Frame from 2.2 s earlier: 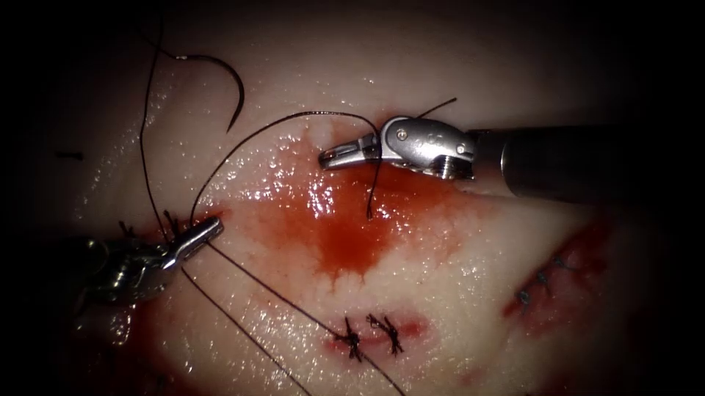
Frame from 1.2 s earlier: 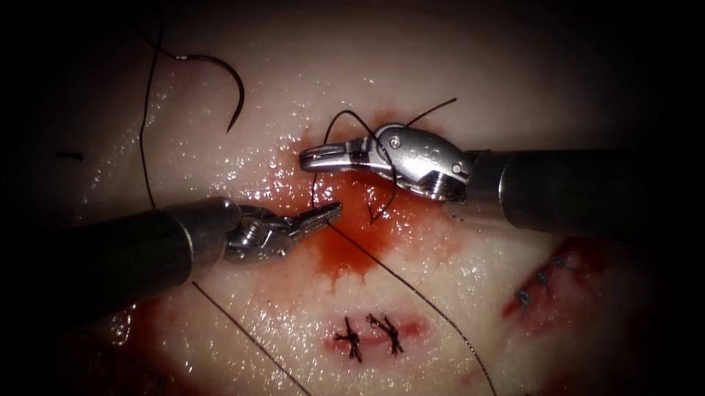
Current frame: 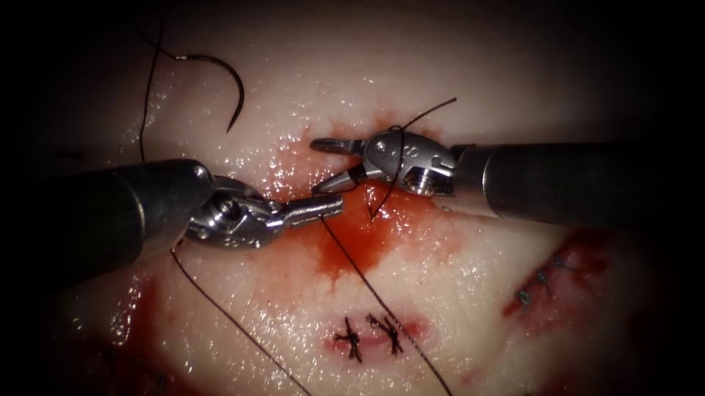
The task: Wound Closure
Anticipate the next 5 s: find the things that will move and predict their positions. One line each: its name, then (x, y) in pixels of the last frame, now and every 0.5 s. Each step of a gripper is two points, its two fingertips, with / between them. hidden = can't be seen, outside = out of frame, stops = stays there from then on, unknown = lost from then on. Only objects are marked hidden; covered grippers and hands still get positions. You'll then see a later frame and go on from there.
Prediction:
black suture thread: (295, 221) (294, 213) (296, 204) (296, 199) (295, 202) (291, 210) (295, 217) (306, 222) (313, 218) (320, 214) (324, 212)
left gripper: (340, 197)/(342, 209) (348, 128)/(350, 141) (350, 75)/(351, 89) (343, 57)/(344, 70) (327, 73)/(329, 86) (317, 124)/(318, 135) (345, 190)/(345, 199) (380, 211)/(380, 220) (401, 190)/(401, 201) (418, 171)/(418, 181) (425, 165)/(425, 175)
right gripper: (311, 144)/(313, 190) (305, 154)/(310, 205) (306, 161)/(312, 213) (307, 177)/(317, 227) (309, 180)/(326, 231) (319, 139)/(335, 191) (342, 129)/(349, 173) (359, 153)/(353, 192) (390, 135)/(374, 166) (424, 107)/(404, 130) (424, 100)/(404, 120)

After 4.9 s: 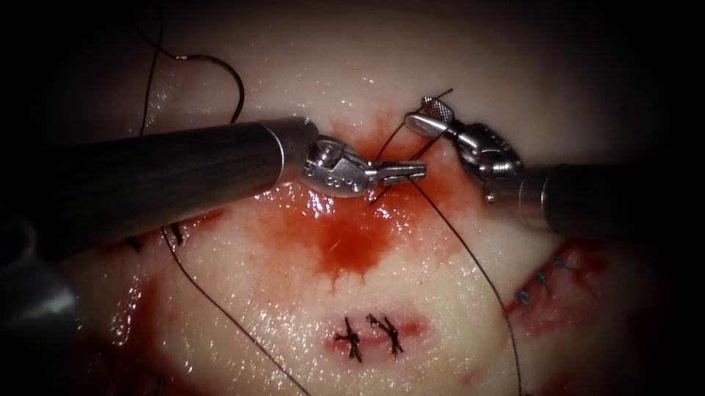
black suture thread: (324, 212) (323, 212) (314, 216) (312, 212) (312, 206) (304, 194) (300, 192) (293, 195) (284, 189) stops
left gripper: (425, 165)/(425, 175) (423, 166)/(423, 176) (399, 179)/(399, 189) (376, 137)/(376, 147) (354, 82)/(354, 92) outside outside outside outside outside outside
right gripper: (425, 100)/(405, 120) (418, 99)/(400, 119) (394, 126)/(388, 134) (380, 148)/(376, 153) (368, 168)/(365, 173) (367, 184)/(363, 189) (370, 204)/(366, 210) (374, 250)/(370, 256) (363, 236)/(359, 243) (361, 245)/(356, 252) (366, 255)/(360, 267)

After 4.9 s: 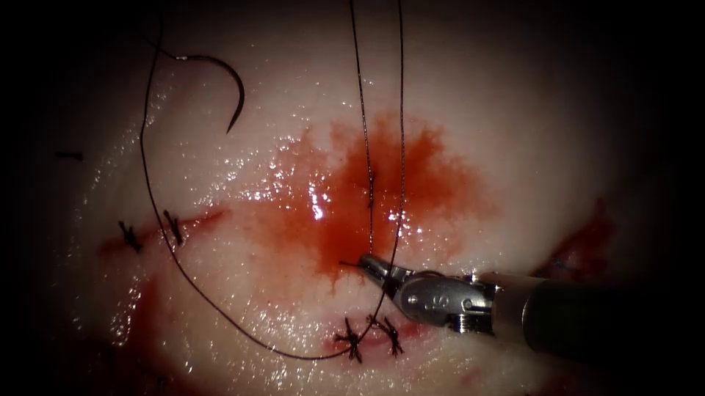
black suture thread: (289, 188) (293, 192) (286, 199) (278, 211) (279, 221) (286, 220) (296, 219) (301, 223) (302, 225) (300, 224) (291, 223)
left gripper: outside outside (327, 64)/(327, 77) (328, 139)/(327, 152) (334, 227)/(331, 240) (338, 224)/(336, 235) (353, 193)/(350, 203) (363, 187)/(360, 197) (363, 194)/(361, 204) (359, 210)/(356, 221) (351, 262)/(349, 273)
right gripper: (363, 256)/(359, 264) (375, 249)/(363, 281) (399, 222)/(381, 272) (393, 187)/(386, 239) (345, 164)/(347, 197) (335, 160)/(340, 174) (358, 202)/(364, 210) (385, 264)/(403, 273) (379, 279)/(415, 297) (373, 271)/(398, 284) (373, 251)/(381, 256)

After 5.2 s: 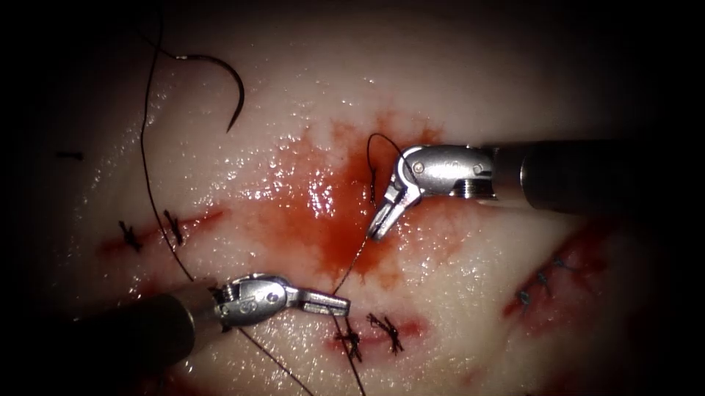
black suture thread: (284, 222) (275, 225) (271, 224) (267, 222) (264, 219) (263, 218) (262, 217) (272, 216) (278, 223) (282, 217) (294, 207)
left gripper: (349, 303)/(347, 314) (342, 375)/(338, 387) outside outside outside outside outside (345, 371)/(338, 384) (352, 234)/(350, 252) (367, 160)/(368, 179) (390, 100)/(391, 118)
right gripper: (369, 234)/(377, 240) (367, 186)/(374, 191) (366, 155)/(372, 161) (360, 139)/(366, 145) (355, 126)/(362, 132) (354, 119)/(360, 125) (352, 114)/(359, 122) (403, 58)/(430, 99) (475, 70)/(495, 118) (409, 133)/(410, 145) (351, 170)/(353, 182)

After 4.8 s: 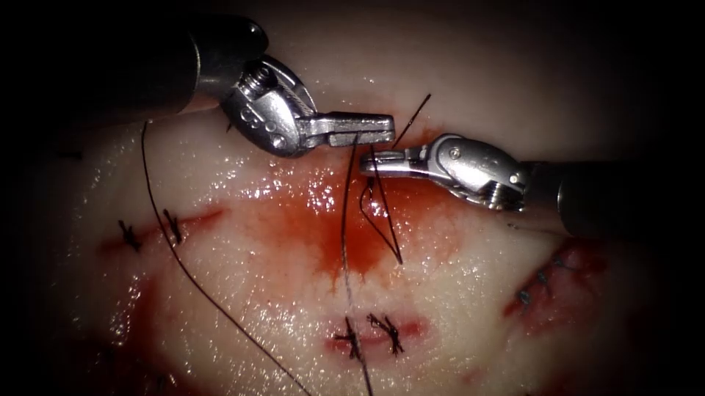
black suture thread: (291, 212) (298, 200) (297, 199) (298, 202) (298, 205) (300, 207) (306, 208) (309, 207) (311, 207) (304, 208) (299, 211)
left gripper: (392, 119)/(393, 139) (386, 72)/(388, 88) (368, 69)/(369, 84) (371, 107)/(371, 121) (373, 146)/(374, 158) (381, 177)/(381, 189) (405, 179)/(405, 192) (414, 172)/(414, 184) (422, 166)/(422, 178) (400, 165)/(399, 177) (359, 117)/(359, 129)
right gripper: (361, 158)/(362, 171) (336, 187)/(339, 199) (325, 194)/(329, 207) (345, 159)/(346, 177) (364, 124)/(362, 146) (385, 98)/(380, 123) (406, 106)/(400, 125) (417, 105)/(411, 120) (420, 101)/(414, 114) (399, 110)/(395, 116) (374, 141)/(371, 148)

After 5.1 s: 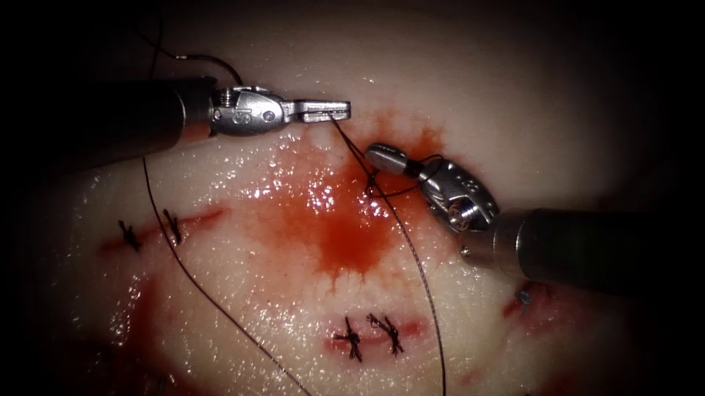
black suture thread: (297, 212) (294, 206) (292, 200) (289, 194) (285, 194) (283, 194) (286, 195) (293, 198) (291, 200) (286, 201) (279, 201)
right gripper: (369, 148)/(366, 155) (365, 178)/(362, 186) (360, 208)/(358, 216) (356, 238)/(354, 246) (356, 247)/(354, 256) (356, 249)/(353, 258) (365, 242)/(361, 264) (393, 220)/(388, 266) (398, 168)/(389, 211) (377, 148)/(363, 192) (365, 136)/(351, 180)

